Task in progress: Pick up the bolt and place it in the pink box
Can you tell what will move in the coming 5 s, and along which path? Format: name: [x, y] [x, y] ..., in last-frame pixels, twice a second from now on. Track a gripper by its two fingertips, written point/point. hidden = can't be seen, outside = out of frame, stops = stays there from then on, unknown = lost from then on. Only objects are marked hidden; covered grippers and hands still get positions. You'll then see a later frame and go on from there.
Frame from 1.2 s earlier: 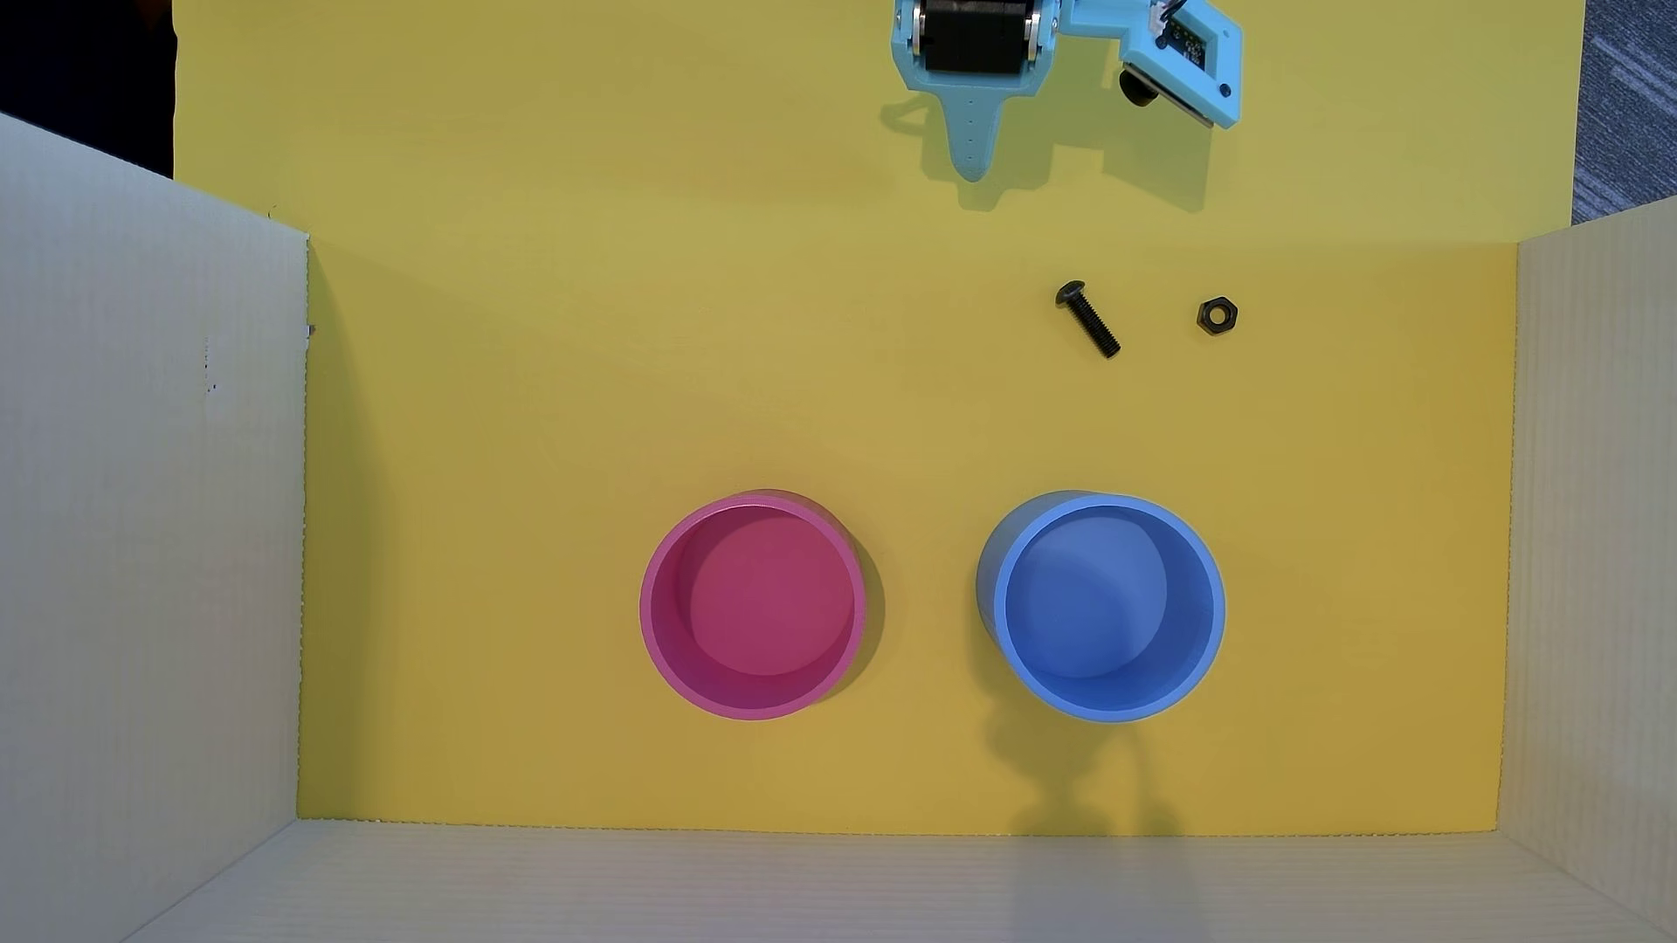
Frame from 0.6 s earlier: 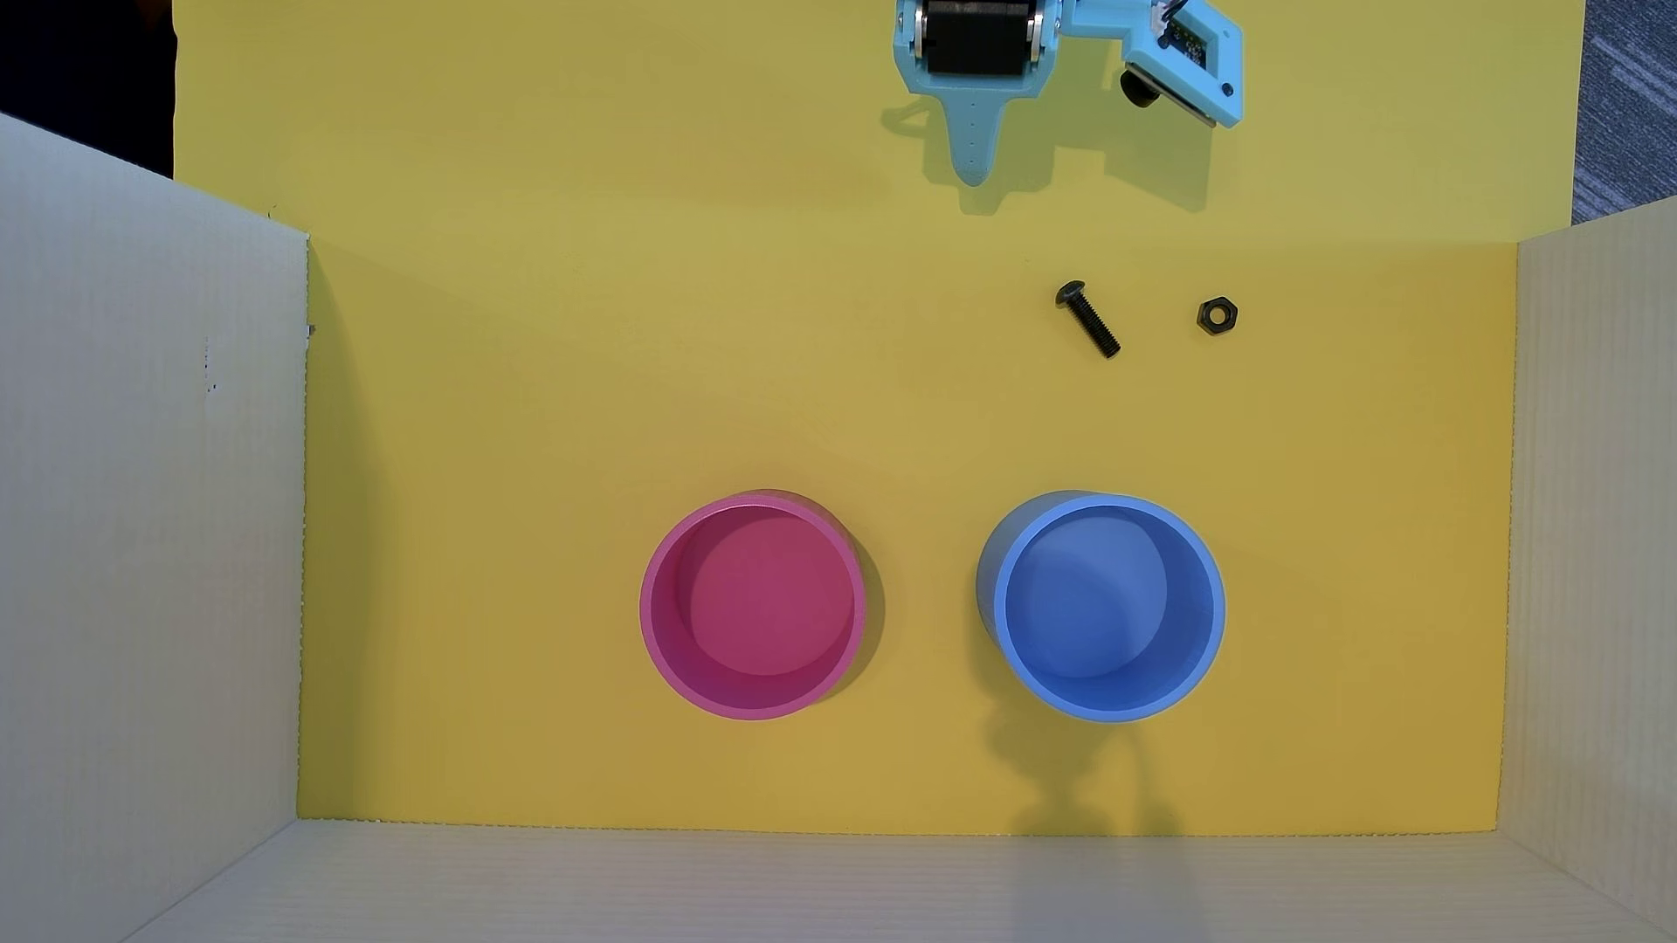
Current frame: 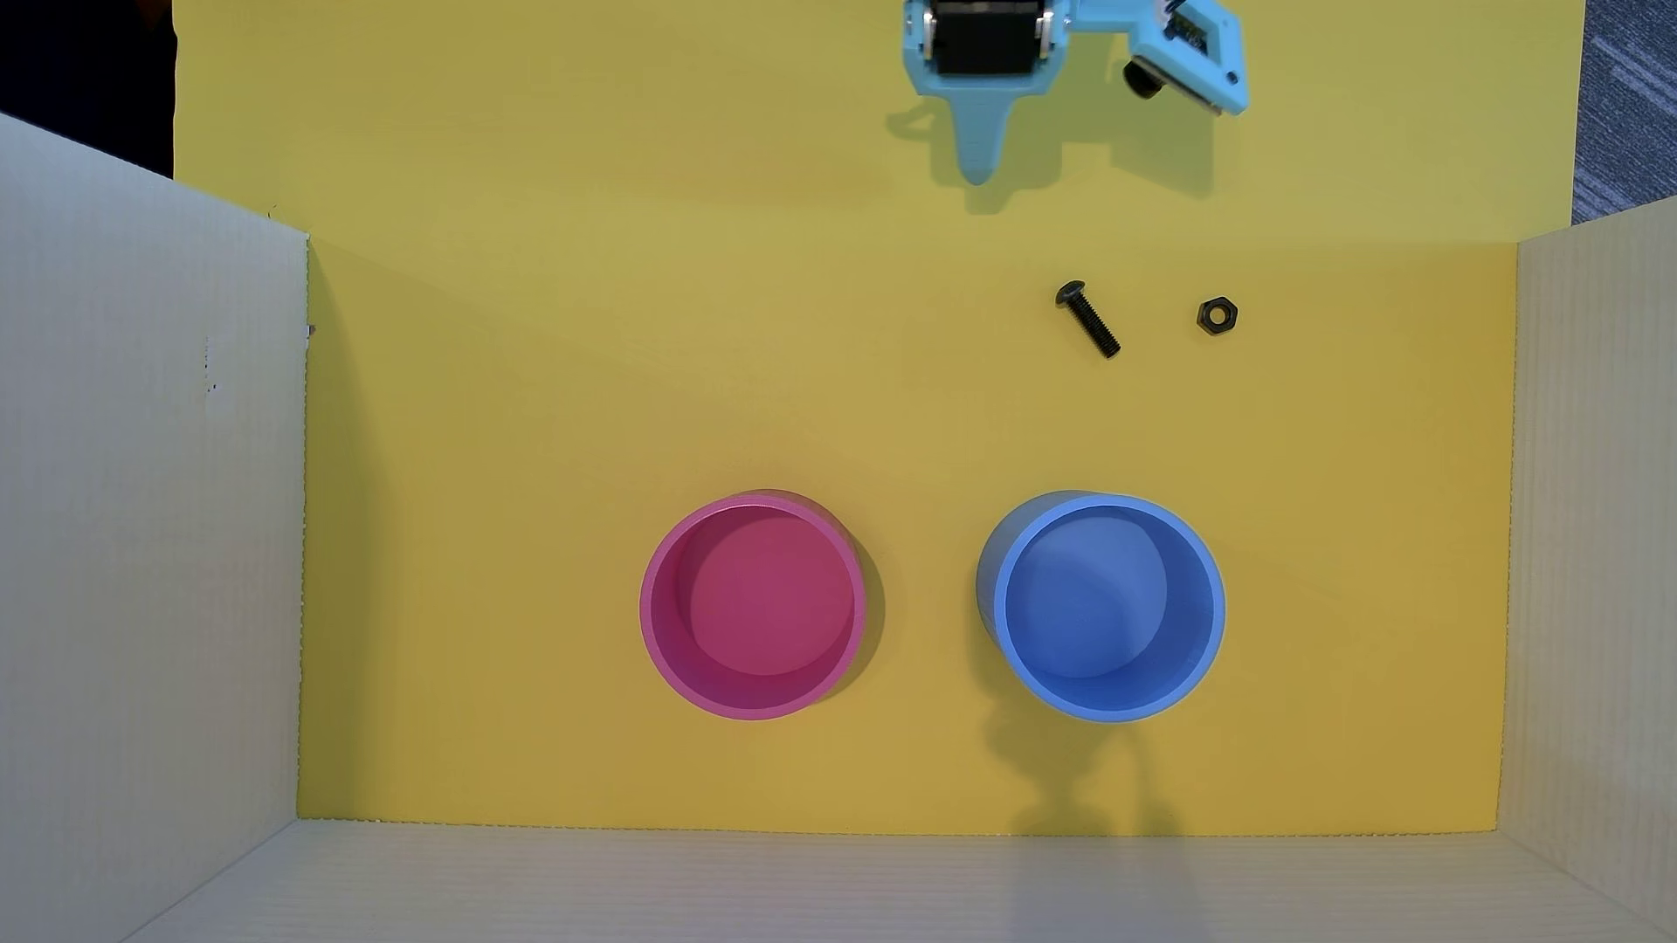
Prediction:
gripper: [975, 169]/[975, 169] [993, 181]/[993, 181] [992, 144]/[992, 145] [1107, 97]/[1108, 99] [1084, 192]/[1087, 197] [1085, 206]/[1121, 239] [1078, 260]/[1111, 297] [1133, 241]/[1152, 285] [1116, 255]/[1131, 299] stops

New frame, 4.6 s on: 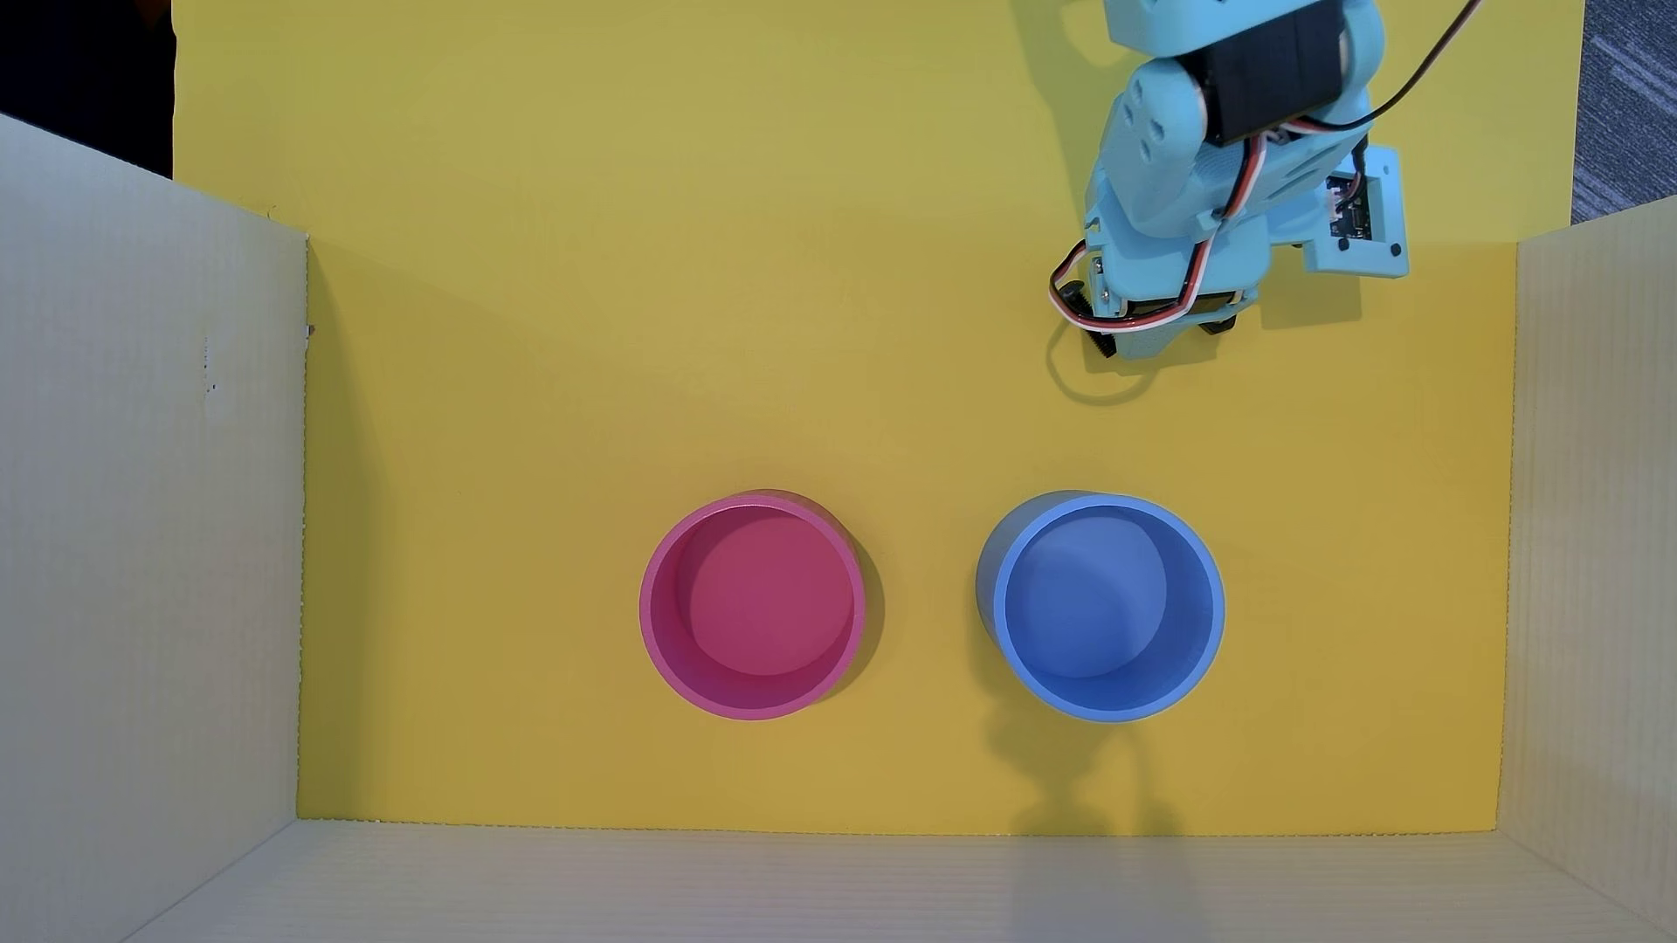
black bolt: [1087, 317] [1087, 317] hidden hidden [1048, 372] hidden hidden hidden hidden [757, 584] [746, 553]
gripper: [1112, 255]/[1125, 298] [1113, 254]/[1124, 299] [1087, 291]/[1093, 336] [1081, 290]/[1086, 336] [1056, 298]/[1058, 342] [1058, 299]/[1060, 338] [1037, 348]/[1037, 355] [848, 497]/[847, 504] [788, 587]/[786, 598] [805, 509]/[803, 520] [965, 296]/[965, 297]

